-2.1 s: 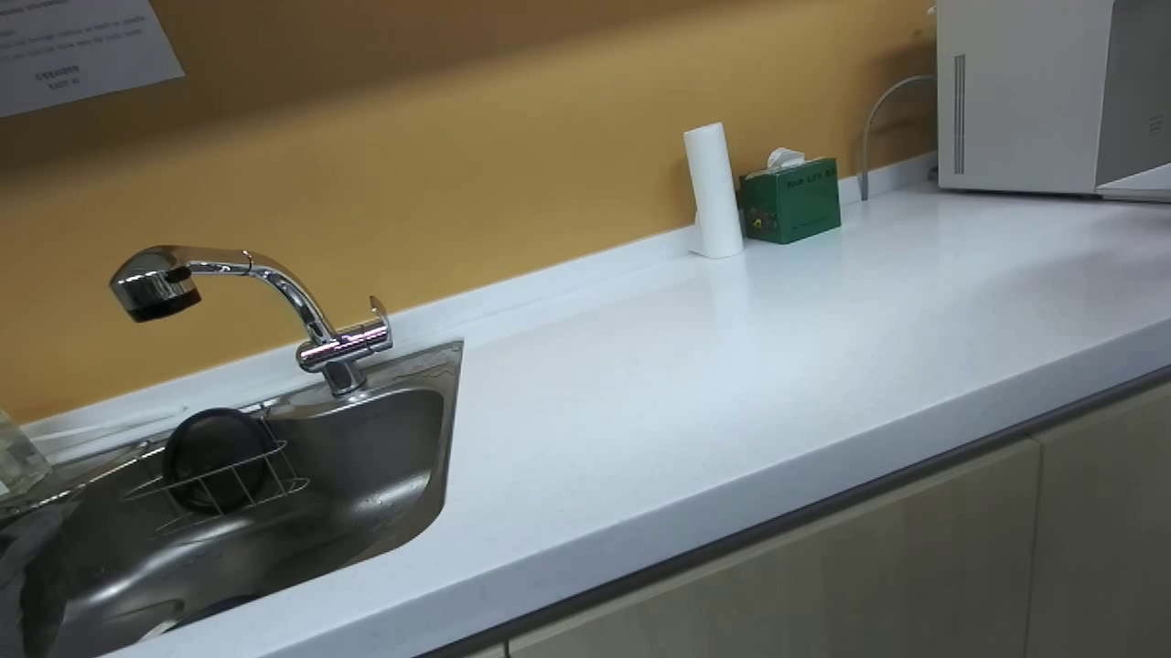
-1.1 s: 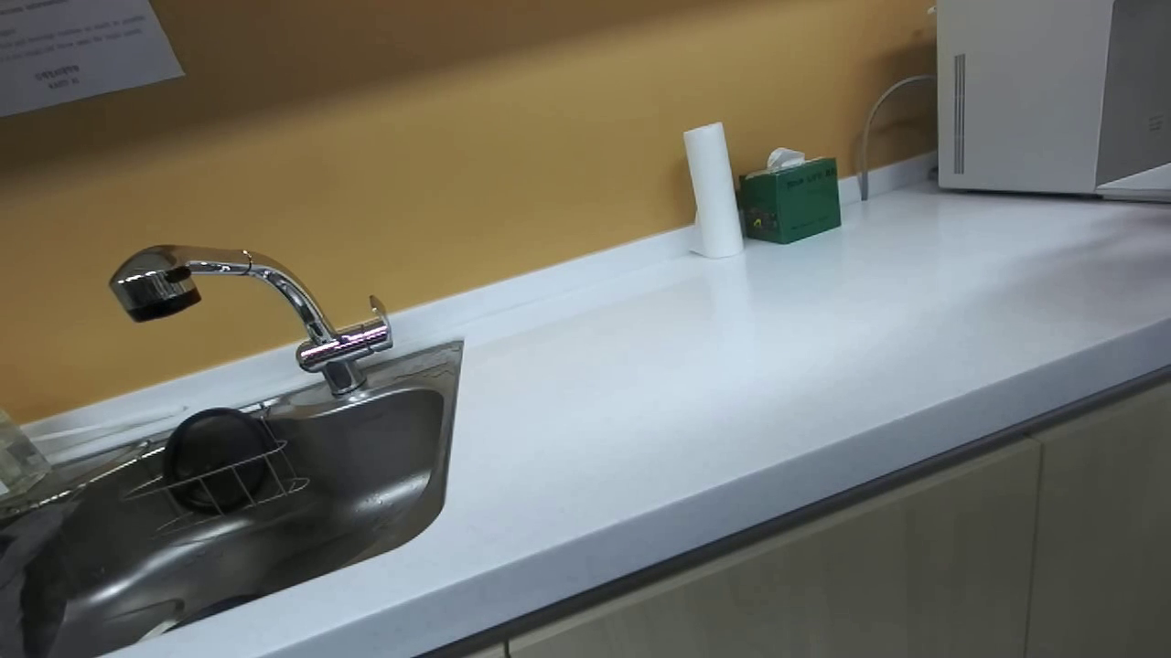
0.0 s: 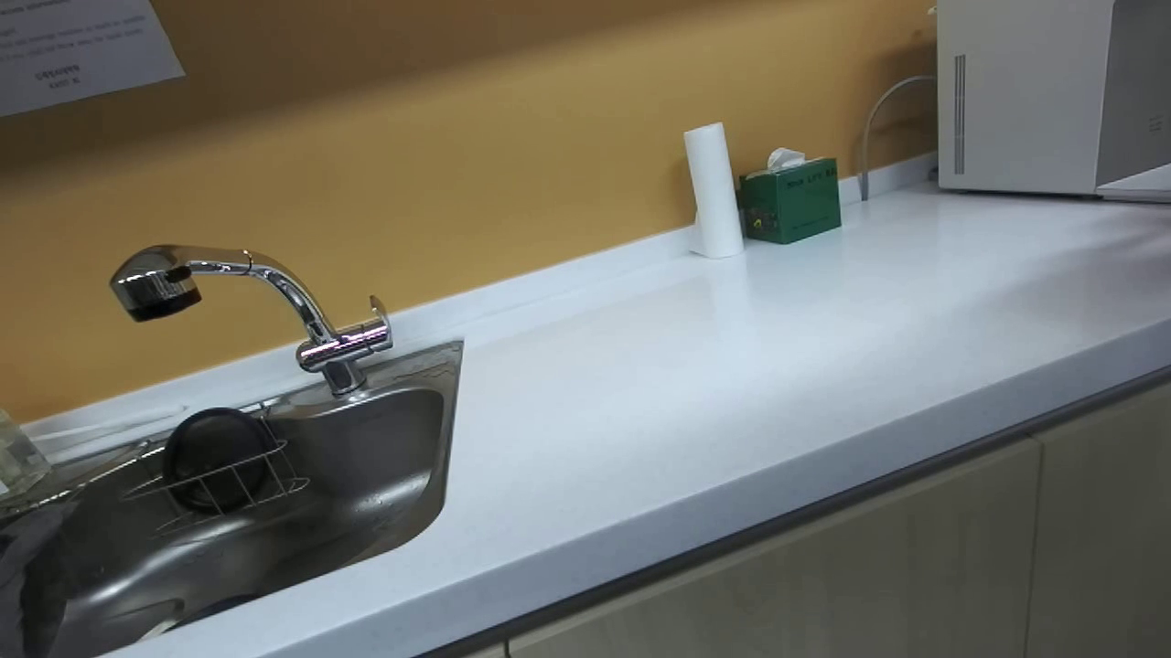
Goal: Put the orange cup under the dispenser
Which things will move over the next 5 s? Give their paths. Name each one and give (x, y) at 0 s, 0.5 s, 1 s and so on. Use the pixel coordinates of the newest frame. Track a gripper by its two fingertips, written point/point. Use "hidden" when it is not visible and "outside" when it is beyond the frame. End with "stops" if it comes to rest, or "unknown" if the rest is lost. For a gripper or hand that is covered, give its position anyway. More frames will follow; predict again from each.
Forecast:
black robot gripper: outside outside outside outside outside outside (1143, 64)/(1169, 58) (1135, 76)/(1169, 68) (1150, 87)/(1169, 81) (1144, 82)/(1169, 76) (1143, 78)/(1169, 70)

